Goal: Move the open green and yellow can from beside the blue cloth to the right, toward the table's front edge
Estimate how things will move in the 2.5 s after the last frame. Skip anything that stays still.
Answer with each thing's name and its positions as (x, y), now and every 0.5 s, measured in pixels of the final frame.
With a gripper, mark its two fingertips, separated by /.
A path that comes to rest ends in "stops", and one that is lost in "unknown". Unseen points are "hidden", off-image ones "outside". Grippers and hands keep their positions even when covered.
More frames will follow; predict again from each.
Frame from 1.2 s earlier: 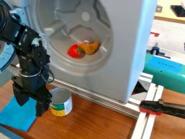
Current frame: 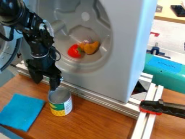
green and yellow can: (60, 102) (60, 102) (61, 102) (74, 108) (101, 129) (102, 130)
black robot gripper: (37, 83)/(53, 90) (37, 89)/(52, 96) (38, 94)/(54, 101) (51, 101)/(67, 107) (76, 123)/(93, 131) (79, 117)/(97, 124)

